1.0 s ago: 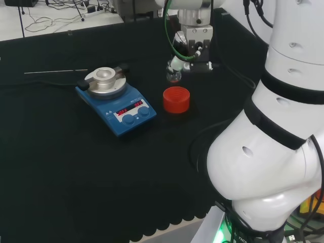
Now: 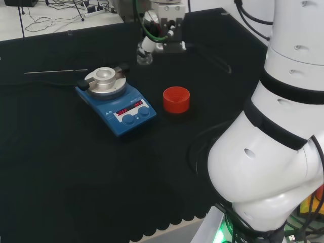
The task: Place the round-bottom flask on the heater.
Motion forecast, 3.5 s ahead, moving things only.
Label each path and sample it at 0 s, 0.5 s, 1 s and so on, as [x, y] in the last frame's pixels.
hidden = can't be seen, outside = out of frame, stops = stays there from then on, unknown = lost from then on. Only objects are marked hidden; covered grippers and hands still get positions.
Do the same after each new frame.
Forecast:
round-bottom glass flask: [144, 55] [115, 56] [107, 61] [98, 65] [100, 67] [102, 70] stops
robot's hand: [146, 50] [117, 50] [102, 53] [98, 60] [102, 61] [101, 64] [106, 65] [105, 53]

